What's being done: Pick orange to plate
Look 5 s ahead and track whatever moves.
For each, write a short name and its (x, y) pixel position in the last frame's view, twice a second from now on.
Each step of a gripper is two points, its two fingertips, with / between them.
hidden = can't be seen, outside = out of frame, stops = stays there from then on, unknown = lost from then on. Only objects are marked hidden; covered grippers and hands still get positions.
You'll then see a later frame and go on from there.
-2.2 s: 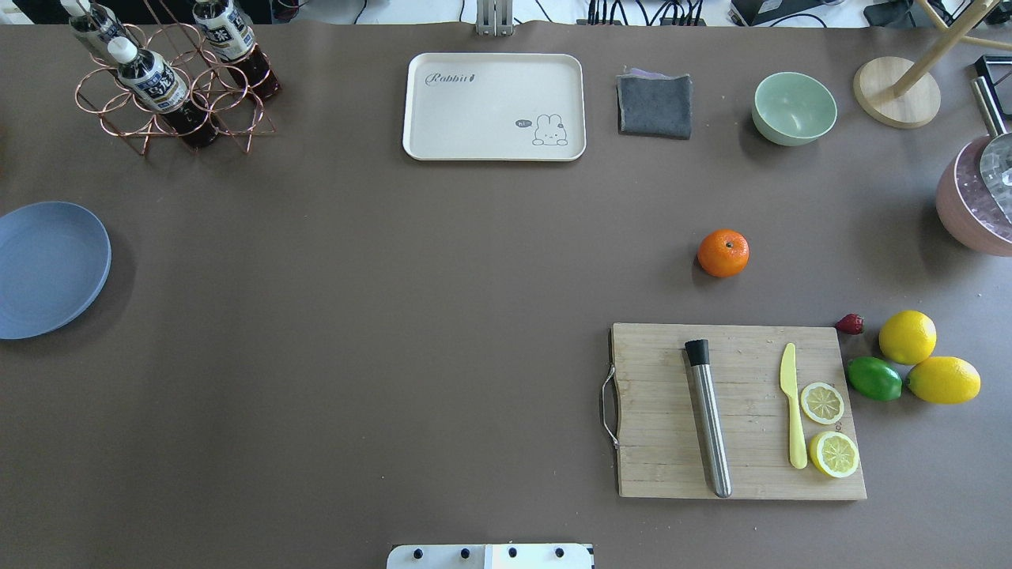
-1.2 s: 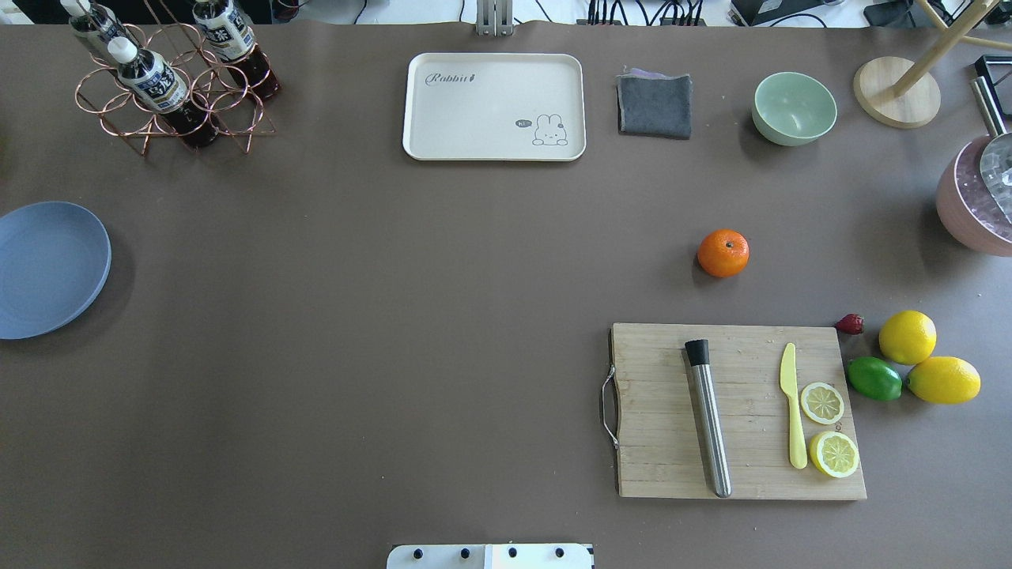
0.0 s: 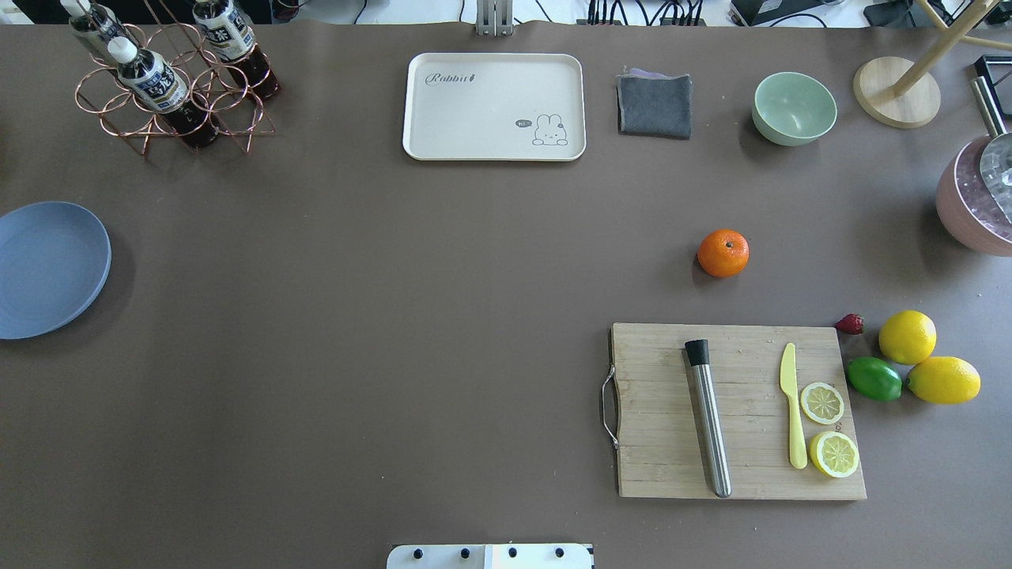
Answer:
blue plate: (36, 270) (36, 270) (36, 270) (36, 270) (36, 270) (36, 270) (36, 270) (41, 270) (79, 269) (211, 281) (344, 293)
robot's left gripper: outside outside outside outside outside outside outside outside (2, 254)/(7, 254) (90, 226)/(92, 226) (261, 280)/(264, 279)
robot's right gripper: outside outside outside outside outside outside outside outside outside (969, 212)/outside (852, 212)/(904, 200)

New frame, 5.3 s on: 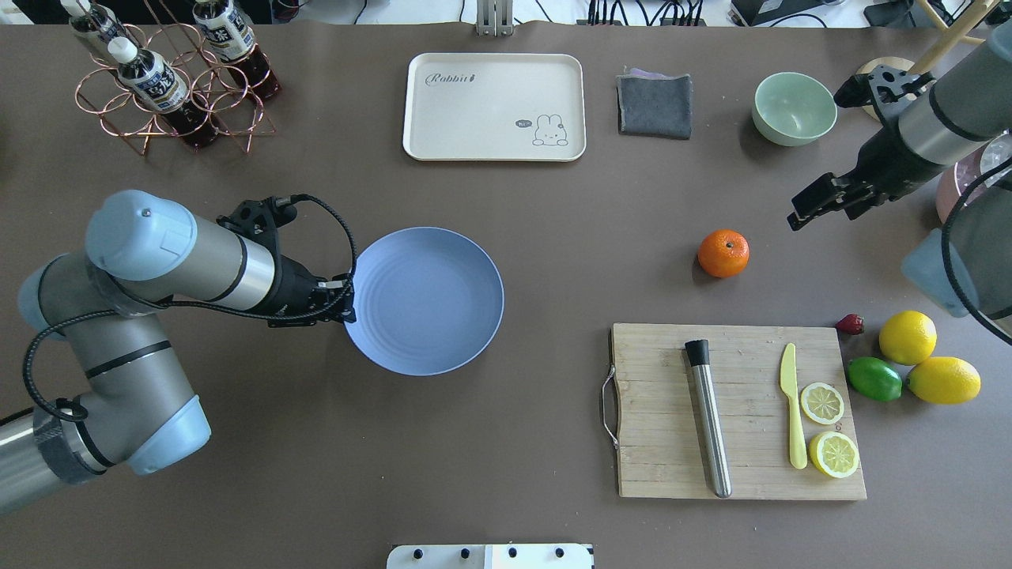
blue plate: (424, 300) (483, 313) (497, 321) stops
orange: (723, 253) (723, 253) (723, 253) (723, 253) (715, 246) (637, 246) (583, 273) (534, 304) (492, 332) stops
robot's left gripper: (344, 314)/(346, 313) (412, 331)/(414, 330) (425, 337)/(428, 336) (416, 340)/(440, 331) (402, 338)/(445, 321) (349, 304)/(391, 287) (261, 274)/(306, 264) (247, 269)/(293, 260) (248, 270)/(295, 260) (214, 244)/(261, 235) (47, 217)/(95, 217)
robot's right gripper: (795, 224)/(847, 214) (737, 238)/(790, 228) (709, 244)/(761, 233) (703, 252)/(751, 241) (695, 246)/(735, 237) (617, 236)/(661, 231) (511, 309)/(558, 307) (475, 332)/(520, 333) (463, 318)/(520, 320) (542, 254)/(608, 261) (767, 189)/(830, 186)

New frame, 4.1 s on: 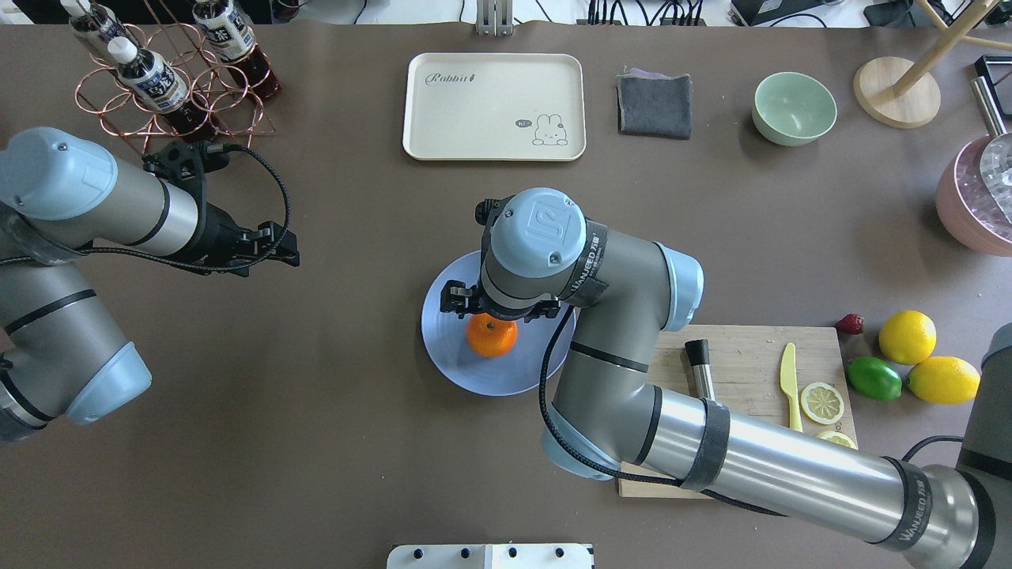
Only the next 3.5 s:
robot's left gripper: (248, 269)/(295, 259) (196, 238)/(243, 230) (13, 214)/(62, 215) outside outside outside stops
robot's right gripper: (464, 312)/(524, 315) (572, 239)/(638, 246) (809, 187)/(871, 181) outside outside outside outside outside

